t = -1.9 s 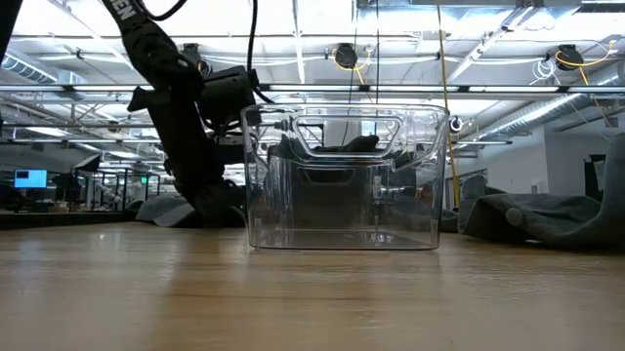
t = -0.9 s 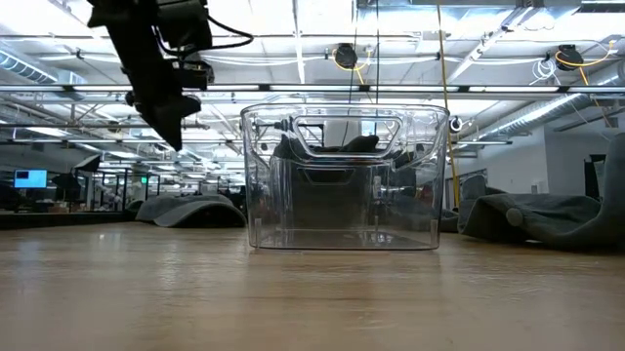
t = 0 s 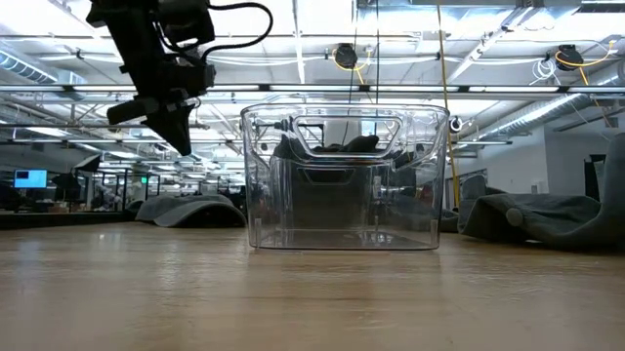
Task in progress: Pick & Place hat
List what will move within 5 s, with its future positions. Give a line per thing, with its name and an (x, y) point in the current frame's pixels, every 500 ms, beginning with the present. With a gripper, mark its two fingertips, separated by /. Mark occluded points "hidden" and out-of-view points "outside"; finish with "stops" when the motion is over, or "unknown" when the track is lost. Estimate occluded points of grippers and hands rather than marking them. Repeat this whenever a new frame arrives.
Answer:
gray baseball cap: (190, 211) (190, 211) (190, 211) (190, 211) (190, 211) (190, 211) (190, 210) (196, 192) (201, 159) (200, 105) (215, 61)
robot's left gripper: (206, 125)/(206, 125) (217, 115)/(215, 121) (215, 140)/(217, 152) (216, 172)/(223, 185) (226, 162)/(230, 174) (228, 162)/(232, 179) (218, 174)/(222, 193) (216, 173)/(216, 174) (219, 95)/(219, 96) (213, 33)/(213, 34) outside
robot's right gripper: outside outside outside outside outside outside (348, 8)/(349, 12) (340, 4)/(341, 7) (345, 5)/(347, 10) outside outside

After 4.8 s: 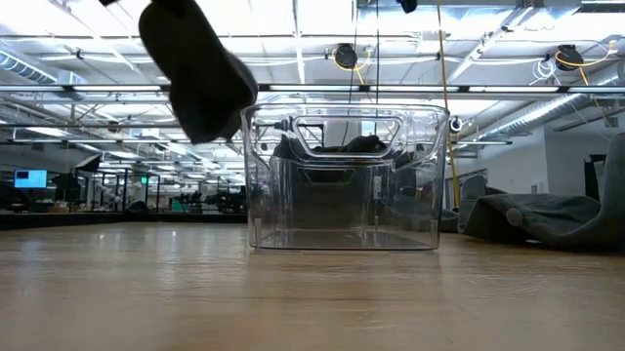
gray baseball cap: (199, 70) (238, 47) (277, 25) (304, 14) (314, 13) (307, 9) (295, 2) hidden hidden (347, 34) (343, 91)
robot's right gripper: outside outside outside/(363, 3) outside outside outside outside outside outside outside (351, 20)/(350, 20)

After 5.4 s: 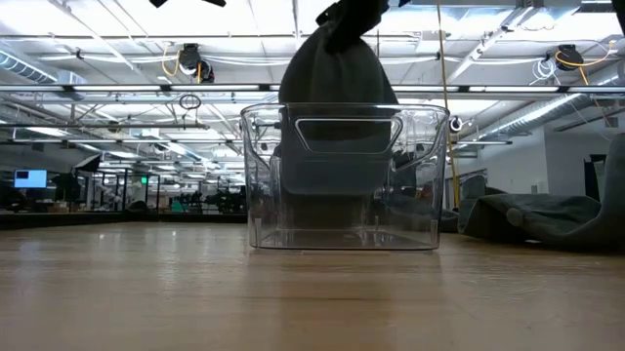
gray baseball cap: (338, 112) (333, 137) (330, 155) (331, 162) (332, 167) stops
robot's right gripper: (344, 39)/(344, 40) (338, 57)/(337, 57) (342, 89)/(341, 89) (346, 116)/(345, 116) (348, 123)/(345, 123) (348, 80)/(338, 82) (353, 47)/(354, 53) outside (397, 20)/(409, 31) (436, 53)/(451, 54) (450, 67)/(472, 65)

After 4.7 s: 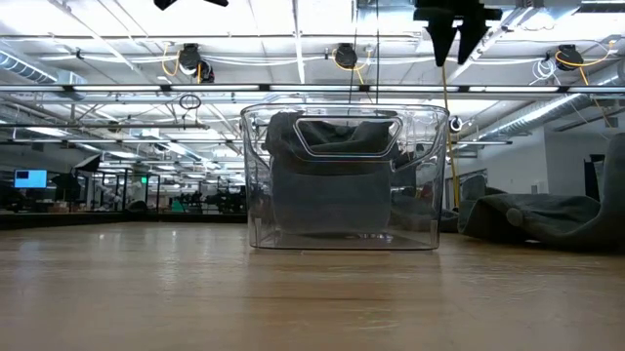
gray baseball cap: (452, 207) (452, 207) (452, 207) (452, 207) (452, 207) (453, 207) (452, 202) (447, 166) (440, 102) (418, 56) (392, 15)
robot's right gripper: (443, 60)/(461, 59) (454, 71)/(478, 68) (490, 90)/(523, 86) (482, 139)/(515, 142) (480, 171)/(513, 179) (481, 186)/(498, 193) (488, 184)/(488, 184) (473, 141)/(473, 141) (464, 73)/(464, 73) (447, 19)/(447, 19) outside

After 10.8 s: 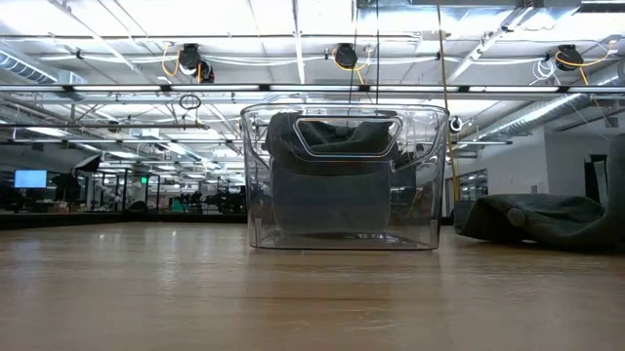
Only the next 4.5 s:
gray baseball cap: hidden hidden hidden (355, 43) (323, 86) (333, 134) (335, 141) (337, 148) (338, 151) (335, 170)
robot's right gripper: outside outside outside outside outside (327, 45)/(327, 45) (332, 63)/(332, 64) (343, 47)/(343, 59) (357, 23)/(356, 29) (352, 107)/(352, 107)

